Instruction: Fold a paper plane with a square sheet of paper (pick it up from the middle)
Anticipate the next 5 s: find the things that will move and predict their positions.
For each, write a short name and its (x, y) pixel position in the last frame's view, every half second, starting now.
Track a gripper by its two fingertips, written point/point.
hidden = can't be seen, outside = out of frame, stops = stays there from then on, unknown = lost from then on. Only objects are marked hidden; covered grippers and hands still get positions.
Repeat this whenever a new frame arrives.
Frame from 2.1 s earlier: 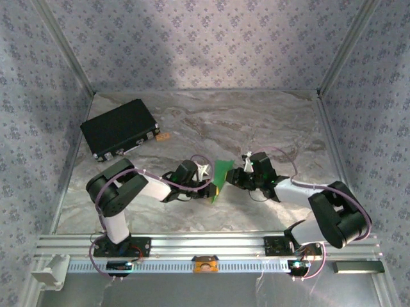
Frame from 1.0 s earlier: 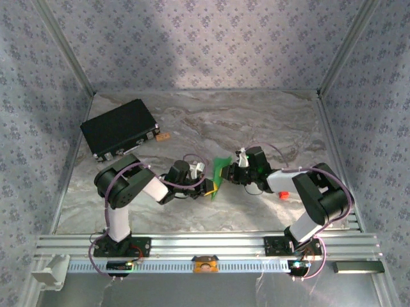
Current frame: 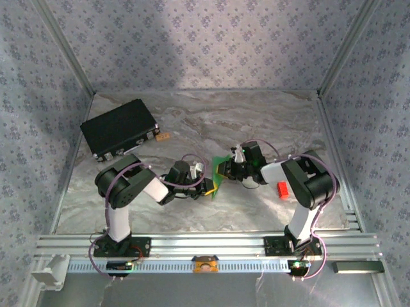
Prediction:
robot's left gripper: (216, 188)/(216, 188) (216, 188)/(216, 187) (216, 190)/(216, 190) (214, 192)/(215, 192) (214, 194)/(214, 193) (212, 196)/(214, 195) (211, 198)/(212, 198) (209, 201)/(210, 201) (210, 191)/(211, 191) (219, 187)/(220, 186) (218, 189)/(218, 189)

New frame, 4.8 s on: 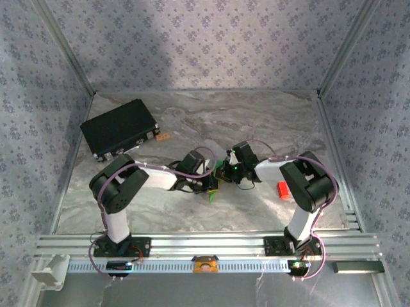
green folded paper: (217, 177) (217, 177) (216, 178) (215, 178) (216, 179) (216, 181) (217, 182) stops
robot's left gripper: (218, 189)/(218, 188) (213, 195)/(214, 195) (208, 202)/(209, 202) (204, 206)/(204, 206) (207, 195)/(207, 195) (215, 191)/(215, 191) (216, 191)/(216, 191) (215, 194)/(215, 194) stops
robot's right gripper: (216, 176)/(216, 176) (216, 176)/(216, 177) (215, 177)/(215, 178) (215, 178)/(215, 178) (217, 182)/(217, 182) (217, 182)/(218, 182) (217, 182)/(218, 182) (222, 174)/(223, 175) (218, 183)/(219, 183) (228, 173)/(229, 174) (236, 165)/(237, 165)

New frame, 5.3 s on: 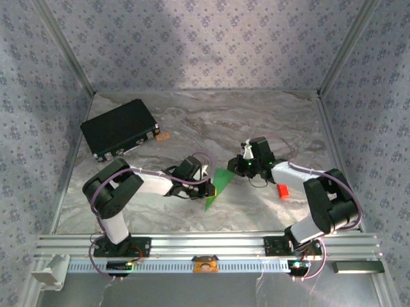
robot's left gripper: (215, 195)/(215, 195) (215, 196)/(215, 196) (213, 201)/(213, 201) (213, 201)/(213, 201) (214, 201)/(214, 201) (214, 200)/(214, 200) (214, 200)/(214, 200) (216, 198)/(216, 198) (217, 196)/(218, 196) (204, 185)/(209, 183) (208, 189)/(213, 188)
robot's right gripper: (227, 167)/(228, 168) (222, 183)/(222, 183) (220, 181)/(221, 182) (215, 191)/(215, 192) (222, 181)/(222, 181) (233, 172)/(234, 172) (237, 166)/(239, 167) (231, 182)/(234, 183) (228, 184)/(231, 186) (224, 184)/(227, 186) (223, 184)/(227, 186)

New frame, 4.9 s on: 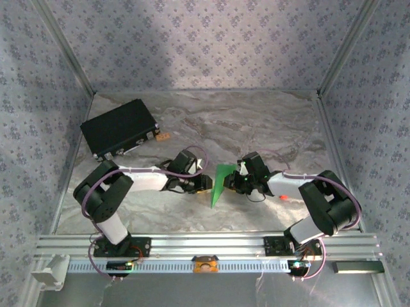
green folded paper: (222, 180) (222, 180) (222, 180) (222, 179) (222, 179) (221, 179) (221, 180) (217, 178) (212, 177) (205, 181) (203, 181)
robot's left gripper: (207, 189)/(212, 187) (209, 190)/(213, 189) (211, 190)/(215, 189) (214, 190)/(217, 189) (216, 190)/(219, 189) (218, 190)/(220, 190) (220, 190)/(221, 190) (216, 186)/(217, 186) (209, 183)/(209, 183) (201, 189)/(201, 189) (200, 189)/(202, 189)

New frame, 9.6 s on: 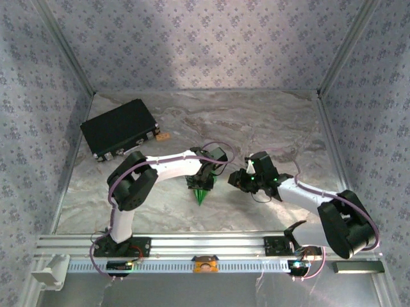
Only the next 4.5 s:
robot's left gripper: (195, 188)/(204, 189) (198, 187)/(206, 187) (200, 184)/(210, 184) (196, 174)/(209, 175) (168, 164)/(183, 164) (123, 163)/(147, 157) (101, 163)/(124, 155) (114, 153)/(137, 150) (112, 149)/(134, 145) (113, 148)/(134, 145)
robot's right gripper: (228, 181)/(232, 183) (230, 180)/(234, 182) (231, 179)/(234, 181) (236, 176)/(240, 178) (260, 155)/(274, 159) (276, 153)/(294, 155) (275, 149)/(292, 150) (273, 148)/(295, 149) stops

